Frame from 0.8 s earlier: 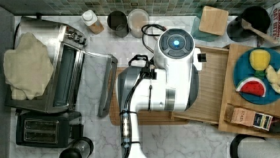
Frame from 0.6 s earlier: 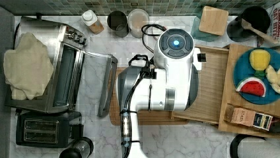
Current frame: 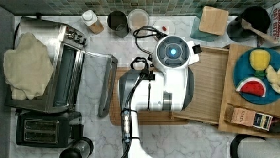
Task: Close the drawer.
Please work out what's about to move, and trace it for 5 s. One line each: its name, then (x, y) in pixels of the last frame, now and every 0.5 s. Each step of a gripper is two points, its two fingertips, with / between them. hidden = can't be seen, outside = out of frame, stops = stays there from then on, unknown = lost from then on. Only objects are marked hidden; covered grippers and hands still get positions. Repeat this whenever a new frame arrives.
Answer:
wooden drawer with black handle: (199, 82) (199, 82) (199, 82) (199, 82) (199, 82) (199, 82) (199, 82) (199, 82) (202, 83) (211, 84) (226, 86)
gripper: (166, 68)/(162, 66) (156, 72)/(152, 71) (145, 96)/(141, 95) (144, 95)/(141, 94) (148, 97)/(145, 96) (155, 93)/(152, 92) (158, 89)/(155, 88) (157, 90)/(154, 90) (163, 88)/(159, 88) (173, 89)/(169, 89) (191, 92)/(187, 92)

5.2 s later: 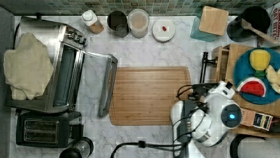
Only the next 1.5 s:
wooden drawer with black handle: (235, 88) (245, 89) stops
gripper: (200, 93)/(197, 94) (210, 94)/(206, 95) stops

